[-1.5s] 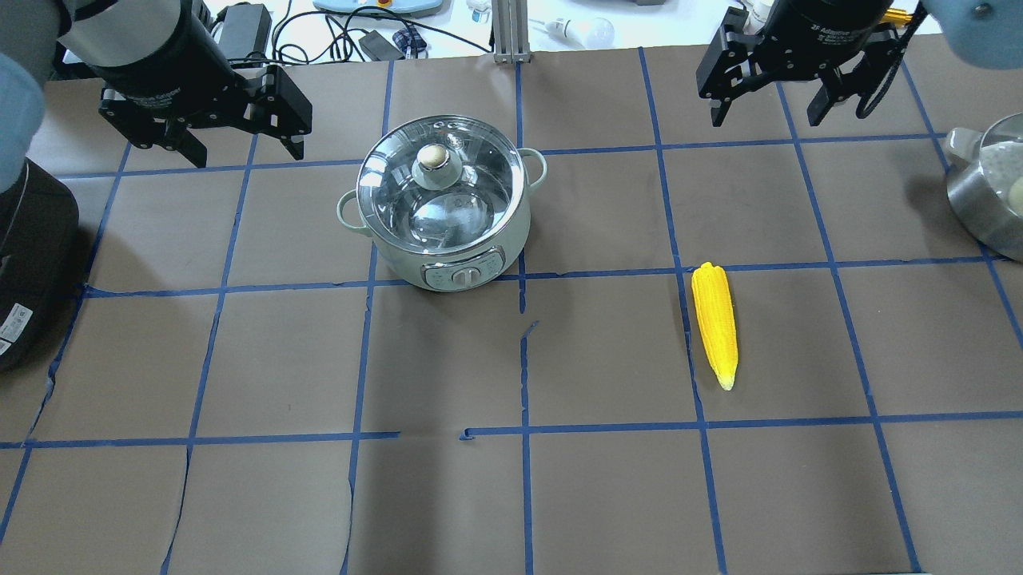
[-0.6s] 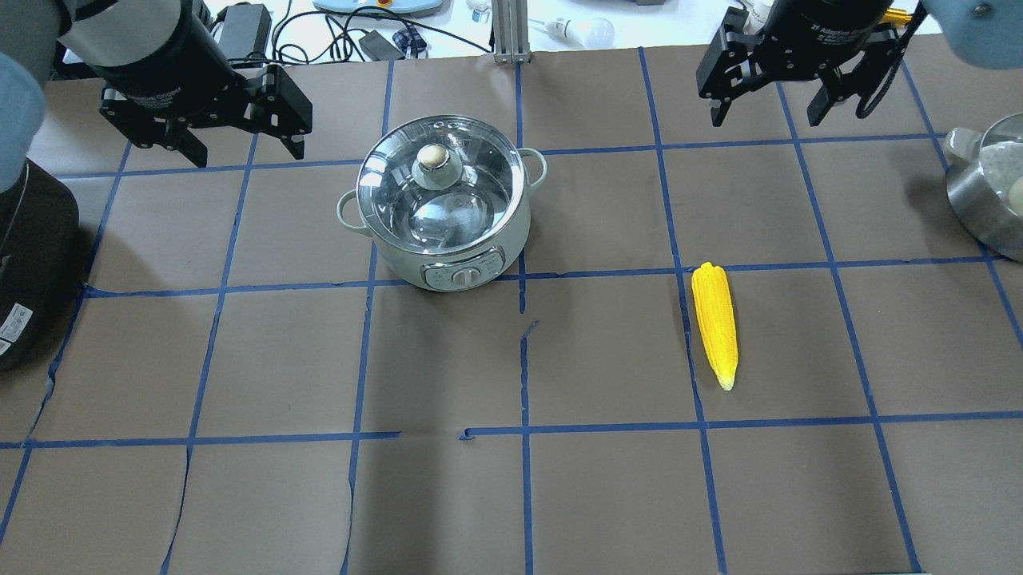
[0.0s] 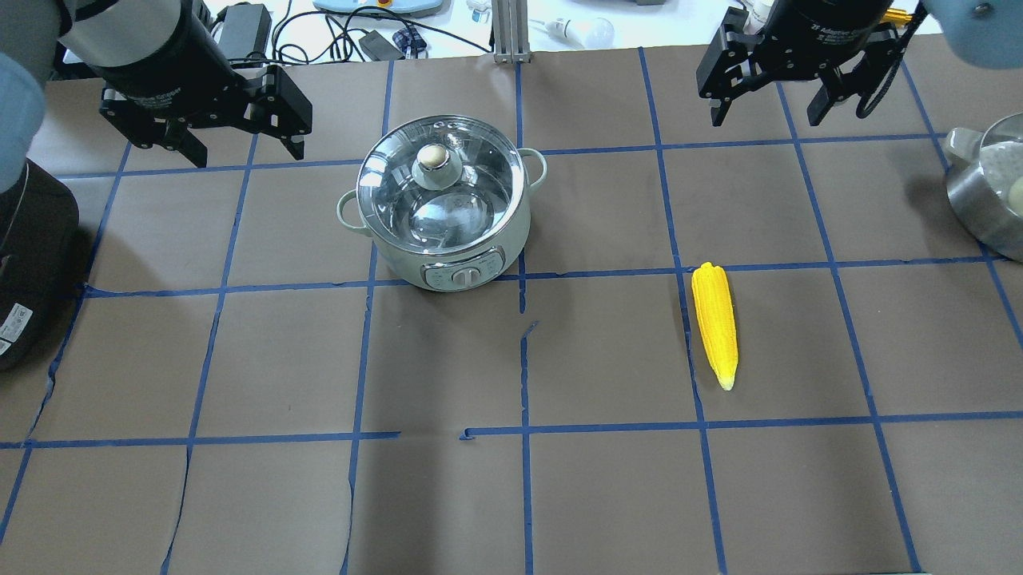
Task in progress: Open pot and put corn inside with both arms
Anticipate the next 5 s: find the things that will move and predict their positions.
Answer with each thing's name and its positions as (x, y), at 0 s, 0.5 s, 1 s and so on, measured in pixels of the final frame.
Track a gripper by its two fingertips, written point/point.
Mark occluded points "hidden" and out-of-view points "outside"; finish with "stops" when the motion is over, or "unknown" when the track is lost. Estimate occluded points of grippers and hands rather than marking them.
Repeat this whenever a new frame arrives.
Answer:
glass pot lid with knob: (440, 182) (440, 182) (440, 182) (440, 182) (440, 182) (440, 182) (440, 182) (441, 182) (433, 177) (387, 163) (292, 174)
robot's left gripper: (209, 160)/(298, 152) (216, 159)/(303, 150) (231, 149)/(314, 141) (292, 133)/(366, 123) (380, 131)/(445, 121) (408, 136)/(470, 130) (410, 147)/(468, 143) (414, 161)/(463, 158) (421, 157)/(453, 155) (369, 136)/(403, 133) (260, 132)/(295, 130)
robot's right gripper: (718, 118)/(807, 118) (718, 118)/(807, 118) (718, 118)/(807, 118) (721, 119)/(810, 120) (720, 120)/(808, 121) (719, 129)/(806, 130) (719, 130)/(806, 131) (719, 130)/(805, 131) (719, 130)/(805, 131) (718, 130)/(805, 131) (708, 147)/(788, 148)

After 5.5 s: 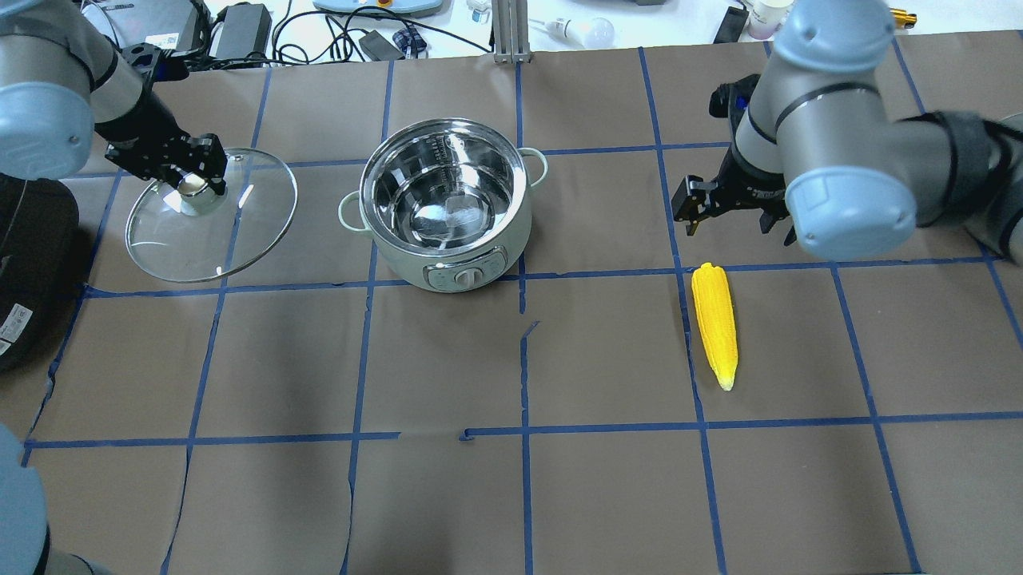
glass pot lid with knob: (211, 216) (203, 248) (203, 263) (215, 262) stops
yellow corn cob: (714, 324) (714, 324) (715, 324) (721, 309) (720, 240) (639, 197) (509, 162) (431, 182) (424, 197) (430, 200) (438, 201)
robot's left gripper: (191, 188)/(223, 186) (181, 229)/(211, 228) (183, 243)/(212, 242) (194, 243)/(222, 242) (196, 244)/(223, 243) (191, 243)/(223, 241) (163, 218)/(213, 216) (96, 184)/(159, 180) (93, 166)/(165, 162) (139, 161)/(214, 154) (152, 162)/(230, 151)
robot's right gripper: (693, 224)/(762, 223) (690, 288)/(747, 286) (696, 313)/(744, 311) (709, 302)/(732, 302) (710, 228)/(733, 228) (645, 169)/(669, 173) (504, 141)/(528, 146) (431, 160)/(453, 166) (423, 178)/(445, 183) (416, 179)/(467, 189) (471, 151)/(536, 158)

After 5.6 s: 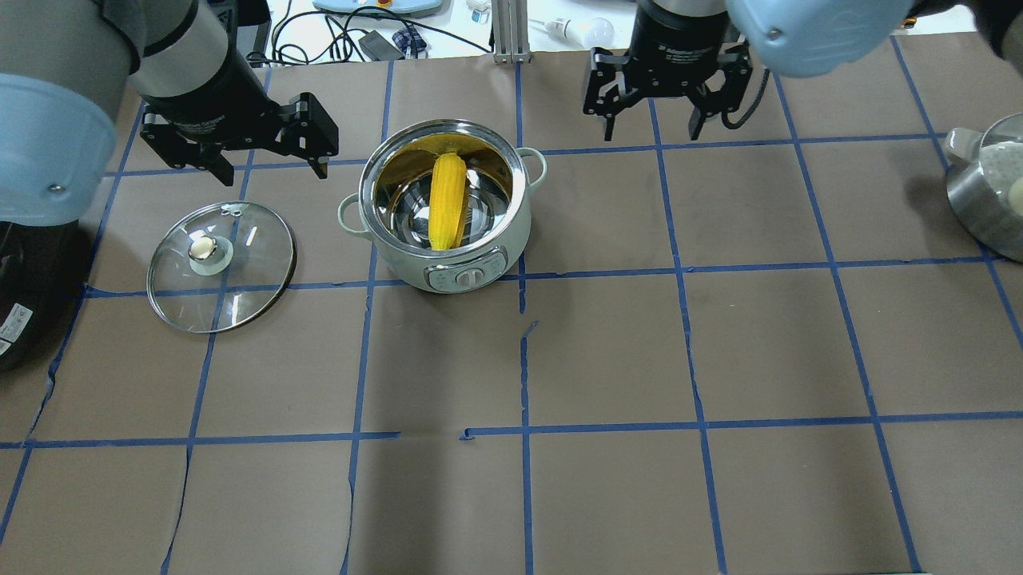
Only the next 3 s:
robot's left gripper: (235, 178)/(320, 171) (232, 162)/(316, 153) (220, 156)/(304, 150) (219, 157)/(303, 152) stops
robot's right gripper: (612, 134)/(689, 133) (687, 153)/(769, 143) (690, 158)/(777, 146) (687, 149)/(775, 138) stops

